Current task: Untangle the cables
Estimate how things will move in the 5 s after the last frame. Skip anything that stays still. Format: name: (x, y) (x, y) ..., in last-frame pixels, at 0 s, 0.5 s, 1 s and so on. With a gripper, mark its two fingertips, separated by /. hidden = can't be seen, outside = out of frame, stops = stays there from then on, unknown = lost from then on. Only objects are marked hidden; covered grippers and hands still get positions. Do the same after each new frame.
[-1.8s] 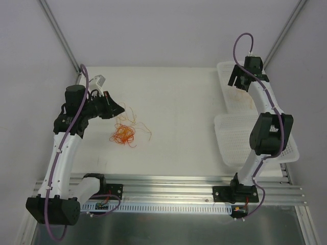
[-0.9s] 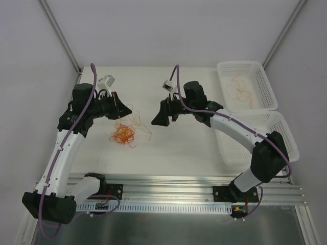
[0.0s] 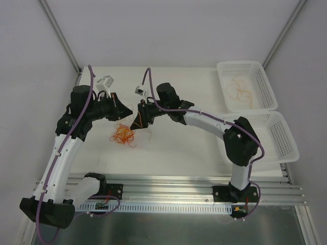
red-orange cable tangle: (123, 135) (123, 135) (124, 136) (126, 136) (127, 136) (129, 136) stops
thin yellow cable: (130, 122) (141, 115) (163, 102) (187, 94) (211, 85) (232, 77) (243, 75) (246, 83) (240, 89) stops
thin yellow cable: (133, 132) (133, 132) (135, 134) (137, 134) (138, 135) stops
robot's left gripper: (132, 111)/(133, 111) (123, 110)/(127, 110) (120, 123)/(134, 122) (120, 132)/(134, 131) (122, 136)/(135, 133) (118, 129)/(134, 126) (111, 129)/(128, 128) (109, 132)/(127, 131) (110, 133)/(127, 132) (112, 134)/(129, 132) (115, 138)/(130, 134)
robot's right gripper: (130, 128)/(132, 125) (145, 122)/(145, 122) (163, 99)/(163, 99) (194, 78)/(194, 78) (211, 72)/(211, 72) (219, 66)/(219, 66) (245, 52)/(245, 52) (253, 61)/(253, 61) (241, 75)/(256, 82) (196, 93)/(212, 94) (156, 134)/(166, 128)

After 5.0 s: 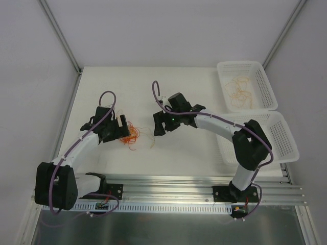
red-orange cable tangle: (130, 134) (130, 134) (130, 134) (133, 138) (137, 139) (138, 140) (134, 140) stops
thin yellow cable: (140, 135) (140, 135) (141, 136) (149, 139) (161, 129) (187, 115) (228, 108) (210, 89) (245, 60) (271, 50) (234, 85)
thin yellow cable: (126, 127) (126, 127) (126, 127) (129, 129) (132, 131) (133, 128) (129, 129) stops
thin yellow cable: (130, 135) (130, 135) (130, 135) (134, 138) (137, 139) (138, 140) (134, 140) stops
robot's left gripper: (115, 138)/(130, 134) (118, 140)/(130, 135) (119, 140)/(131, 135) (122, 141)/(131, 136) (126, 141)/(127, 140) (129, 138)/(129, 138) (124, 139)/(125, 138) (112, 127)/(129, 123) (110, 132)/(127, 131) stops
robot's right gripper: (155, 134)/(164, 129) (142, 139)/(149, 134) (151, 143)/(151, 143) (162, 142)/(162, 142) (182, 115)/(182, 115) (210, 100)/(210, 100) (242, 86)/(242, 86) (226, 67)/(226, 67) (268, 30)/(268, 30) (294, 37)/(294, 37) (272, 68)/(273, 68)

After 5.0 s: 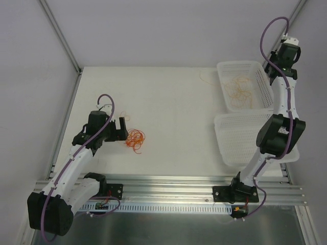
red-orange cable tangle: (134, 139) (134, 139) (134, 139) (139, 138) (157, 150) (157, 152) (157, 152) (153, 149) (148, 146) (144, 143) (139, 141)
thin yellow cable: (234, 85) (242, 91) stops
thin yellow cable: (129, 128) (129, 128) (129, 128) (135, 131) (163, 142) (160, 141) (161, 140) (169, 127) (177, 115) (187, 102) (216, 81)
thin yellow cable: (134, 139) (134, 139) (134, 139) (139, 138) (157, 150) (157, 152) (157, 151) (153, 149) (148, 146) (144, 144) (140, 142)
robot's left gripper: (110, 134)/(128, 134) (110, 134)/(128, 134) (111, 136)/(128, 133) (122, 140)/(131, 136) (148, 146)/(152, 146) (139, 144)/(152, 145) (141, 146)/(154, 145) (144, 150)/(151, 149) (147, 145)/(148, 145) (133, 142)/(134, 141) (125, 141)/(129, 140)
robot's right gripper: (272, 68)/(273, 68) (246, 79)/(258, 82) (203, 87)/(217, 88) (170, 123)/(183, 121) (174, 123)/(188, 120) (168, 131)/(180, 127) (163, 128)/(169, 127) (167, 126)/(167, 126) (187, 103)/(187, 103) (218, 77)/(218, 77) (238, 52)/(238, 52)

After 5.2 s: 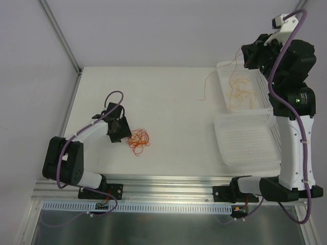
red-orange cable tangle: (138, 140) (138, 140) (138, 140) (138, 140) (138, 140) (138, 140) (138, 140) (140, 141) (145, 142) (150, 143) (148, 145)
thin yellow cable: (226, 75) (239, 71) (245, 77) (241, 91) stops
thin yellow cable: (139, 141) (139, 141) (139, 141) (139, 141) (139, 141) (139, 141) (139, 141) (141, 142) (153, 133) (168, 117) (208, 101)
robot's left gripper: (121, 140)/(130, 137) (112, 126)/(129, 122) (110, 135)/(128, 132) (111, 134)/(128, 132) (118, 138)/(134, 136) (124, 140)/(134, 138) (128, 142)/(135, 140) (131, 141)/(135, 140) (133, 144)/(133, 144) (132, 145)/(133, 144) (125, 143)/(126, 142)
robot's right gripper: (245, 46)/(245, 46) (269, 34)/(269, 34) (283, 37)/(283, 37) (252, 72)/(266, 77) (190, 96)/(204, 96) (150, 136)/(156, 132) (139, 143)/(143, 141) (142, 144)/(142, 144) (148, 135)/(148, 135) (176, 106)/(176, 106) (215, 89)/(215, 89)

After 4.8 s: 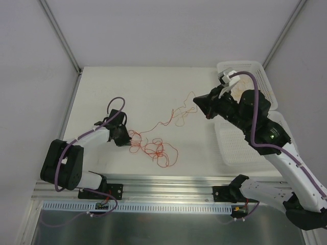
red-orange cable tangle: (153, 145) (142, 144) (139, 143) stops
thin yellow cable: (184, 110) (234, 92) (236, 89) (235, 82) (246, 84) (243, 89) (241, 91) stops
robot's left gripper: (130, 144)/(130, 143) (118, 141)/(119, 141) (113, 134)/(114, 132) (103, 130)/(120, 124) (102, 132)/(119, 128) (103, 134)/(120, 130) stops
robot's right gripper: (195, 98)/(195, 98) (246, 86)/(246, 86) (245, 85)/(245, 85) (242, 71)/(242, 71) (254, 65)/(260, 67) (266, 76)/(275, 83) (272, 90)/(279, 97) (273, 90)/(281, 94) (276, 93)/(280, 95) (267, 90)/(267, 90) (246, 98)/(246, 98)

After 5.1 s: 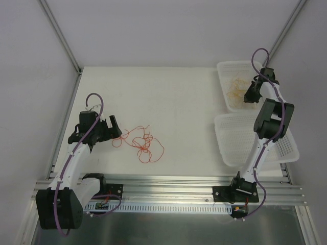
red-orange cable tangle: (139, 142) (139, 142) (139, 142) (139, 142) (139, 142) (139, 142) (140, 142) (144, 141) (157, 131) (175, 124) (186, 122)
robot's left gripper: (105, 136)/(121, 132) (107, 137)/(123, 133) (110, 137)/(125, 133) (113, 138)/(128, 134) (123, 143)/(137, 139) (127, 149)/(139, 145) (126, 148)/(138, 144) (126, 144)/(137, 140) (128, 141)/(137, 137) (129, 140)/(135, 137) (116, 138)/(116, 137)
robot's right gripper: (244, 101)/(245, 102) (244, 81)/(256, 87) (235, 83)/(250, 88) (189, 107)/(204, 106) (159, 138)/(170, 135) (154, 143)/(160, 139) (152, 141)/(154, 140) (163, 131)/(163, 131) (195, 95)/(195, 95) (266, 74)/(266, 74) (290, 76)/(290, 76)

